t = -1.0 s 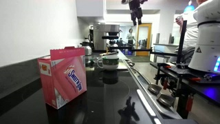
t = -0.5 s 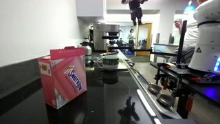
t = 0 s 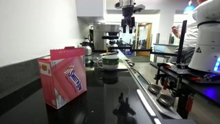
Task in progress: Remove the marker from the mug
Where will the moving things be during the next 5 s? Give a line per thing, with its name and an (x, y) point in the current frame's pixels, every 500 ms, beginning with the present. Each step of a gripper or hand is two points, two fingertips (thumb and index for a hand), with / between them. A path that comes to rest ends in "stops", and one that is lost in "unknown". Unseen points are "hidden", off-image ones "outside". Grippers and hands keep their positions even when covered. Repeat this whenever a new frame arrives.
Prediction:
green marker: hidden hidden hidden hidden hidden hidden hidden (109, 55) (111, 46) (108, 42) (99, 49)
human hand: (175, 27)/(172, 28) (173, 31)/(170, 33) (173, 35)/(169, 37) (174, 37)/(171, 39) (175, 38)/(172, 40) (175, 37)/(172, 39) (176, 36)/(173, 37) (177, 30)/(174, 32) (177, 28)/(174, 30) (167, 34)/(164, 35) (161, 43)/(158, 44)
gripper: (124, 33)/(130, 33) (119, 44)/(127, 44) (111, 49)/(119, 50) (109, 56)/(114, 57) (108, 59)/(113, 60) (110, 62)/(112, 62) (110, 62)/(111, 62) (108, 56)/(110, 56) (111, 47)/(112, 47) (108, 42)/(110, 43) (98, 49)/(99, 49)

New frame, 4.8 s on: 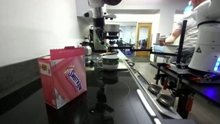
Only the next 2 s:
green marker: (102, 44) (95, 56) (94, 60) (93, 63) (93, 65)
human hand: (162, 40)/(158, 41) (159, 47)/(157, 48) (164, 41)/(162, 42) (170, 33)/(167, 34) (175, 27)/(172, 28)
gripper: (102, 44)/(103, 45) (96, 56)/(96, 57) (94, 58)/(96, 61) (85, 47)/(88, 50) (85, 35)/(88, 36)

